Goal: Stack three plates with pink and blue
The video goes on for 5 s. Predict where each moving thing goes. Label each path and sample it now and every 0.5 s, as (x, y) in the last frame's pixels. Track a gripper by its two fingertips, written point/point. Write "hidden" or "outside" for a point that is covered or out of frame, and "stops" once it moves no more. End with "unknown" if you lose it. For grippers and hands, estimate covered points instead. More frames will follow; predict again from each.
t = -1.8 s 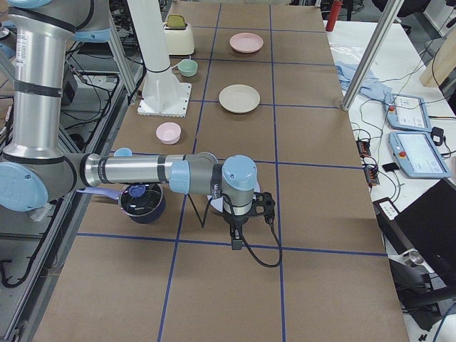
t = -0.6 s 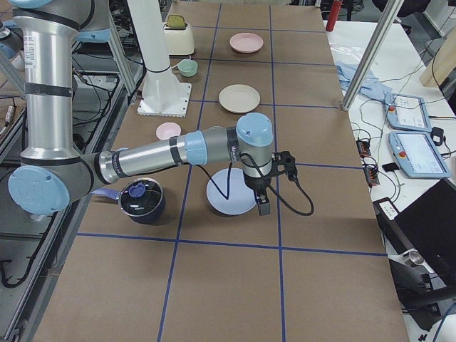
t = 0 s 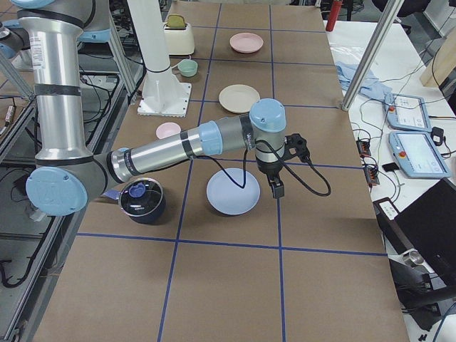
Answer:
pink plate: (247, 43) (247, 43) (247, 43) (247, 43) (246, 43) (245, 44) (248, 45) (249, 51) (245, 72) (241, 89) (239, 97)
robot's left gripper: outside (267, 4)/(262, 9) (257, 22)/(254, 26) (252, 32)/(249, 36) (249, 41)/(247, 43) (248, 43)/(248, 43) (248, 43)/(248, 43) (252, 46)/(252, 46) (247, 70)/(247, 70) (241, 82)/(241, 82) (240, 82)/(240, 84)
robot's right gripper: (267, 172)/(277, 194) (269, 165)/(277, 185) stops

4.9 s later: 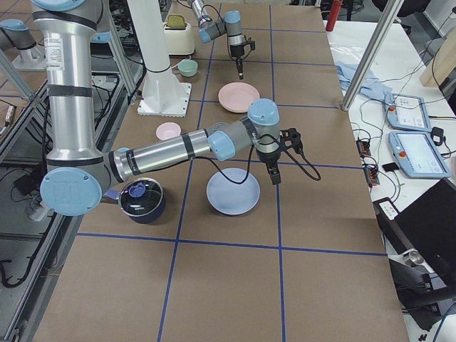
blue plate: (233, 191) (233, 191) (233, 191) (233, 191) (233, 191) (234, 190) (241, 159) (248, 125) (250, 102) (243, 95) (239, 91)
robot's left gripper: (240, 83)/(240, 84) (245, 72)/(244, 76) (259, 45)/(254, 50) (268, 21)/(261, 27) stops
robot's right gripper: (269, 163)/(276, 183) (266, 162)/(271, 181) (248, 168)/(251, 186) (233, 189)/(235, 209) (230, 203)/(231, 217) (229, 210)/(229, 216) (235, 197)/(235, 198) (251, 150)/(251, 151) (248, 111)/(247, 112) (238, 102)/(238, 103) (238, 103)/(238, 104)

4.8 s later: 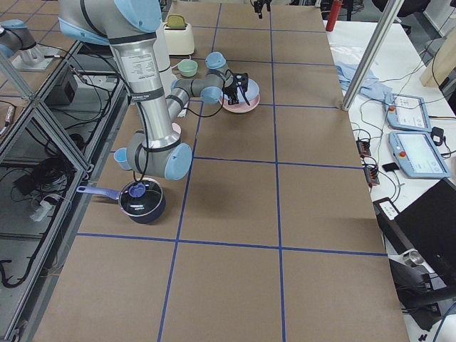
robot's left gripper: (266, 18)/(259, 25) (266, 19)/(259, 25) (266, 18)/(259, 24) (266, 8)/(259, 15) outside/(256, 1) outside outside/(244, 2) stops
robot's right gripper: (238, 103)/(238, 104) (240, 100)/(239, 107) (257, 99)/(257, 113) (276, 130)/(284, 145) (261, 180)/(272, 200) (241, 206)/(247, 230) (235, 215)/(239, 240) (231, 220)/(234, 246) (226, 224)/(227, 250) (230, 218)/(233, 243) (237, 211)/(240, 236)

